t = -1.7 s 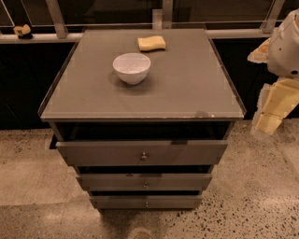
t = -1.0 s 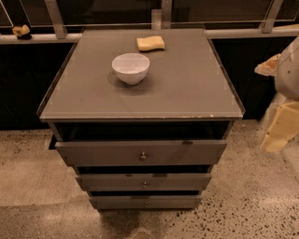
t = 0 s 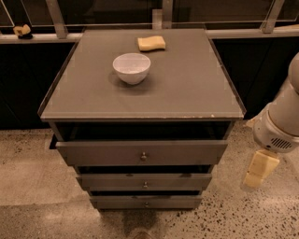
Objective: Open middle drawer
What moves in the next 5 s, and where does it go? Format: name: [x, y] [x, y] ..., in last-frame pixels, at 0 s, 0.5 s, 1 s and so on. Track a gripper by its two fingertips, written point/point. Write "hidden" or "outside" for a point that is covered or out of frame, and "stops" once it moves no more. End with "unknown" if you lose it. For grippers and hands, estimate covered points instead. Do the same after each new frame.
robot gripper: [246, 124]/[248, 188] [249, 124]/[251, 191] [262, 137]/[264, 215] [273, 155]/[275, 237] [267, 173]/[269, 237] [260, 191]/[263, 237] [247, 211]/[250, 237] [230, 224]/[233, 237] [224, 223]/[228, 237] [211, 211]/[214, 237] [201, 198]/[204, 237]

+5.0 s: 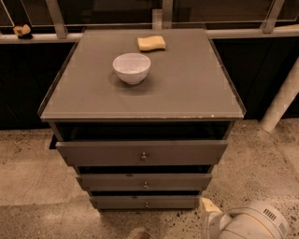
robot gripper: [201, 198]/[204, 237] [200, 189]/[200, 237] [197, 186]/[196, 237] [194, 187]/[192, 237] [190, 187]/[188, 237] [182, 185]/[180, 235] [179, 181]/[176, 230] [180, 177]/[174, 225] [180, 174]/[176, 223] [176, 171]/[173, 218] [174, 170]/[171, 216]

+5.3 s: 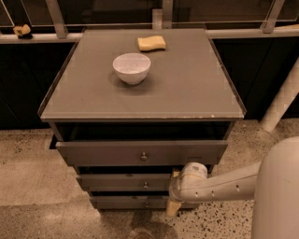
gray drawer with metal knob: [144, 180] [144, 180] [144, 180] [144, 180] [144, 180] [144, 182] [144, 183] [144, 184] [144, 185] [144, 187] [144, 190]
robot gripper: [174, 170]/[170, 216] [174, 170]/[171, 207] [174, 171]/[171, 198] [174, 171]/[171, 192] [174, 171]/[171, 192] [175, 174]/[173, 194] [175, 175]/[173, 196] [174, 177]/[173, 197] [174, 180]/[173, 200] [175, 184]/[173, 203] [176, 190]/[174, 209]

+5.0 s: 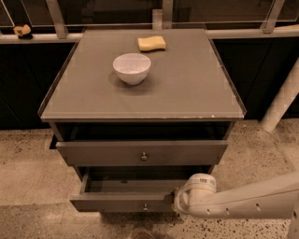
gray drawer with metal knob: [144, 190] [144, 191] [144, 192] [144, 193] [143, 194] [143, 194] [143, 195] stops
robot gripper: [176, 190]/[174, 209] [176, 192]/[175, 211] [176, 193]/[175, 213] [176, 195]/[175, 215] [176, 196]/[175, 216] [176, 197]/[175, 218] [176, 198]/[175, 219] [176, 200]/[175, 220] [177, 201]/[175, 221] stops

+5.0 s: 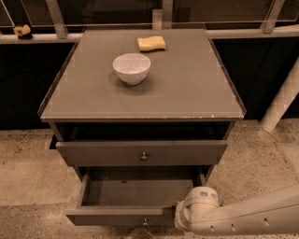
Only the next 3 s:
robot gripper: [177, 203]/[176, 223] [177, 204]/[176, 224] [177, 206]/[176, 226] [177, 207]/[176, 227] stops

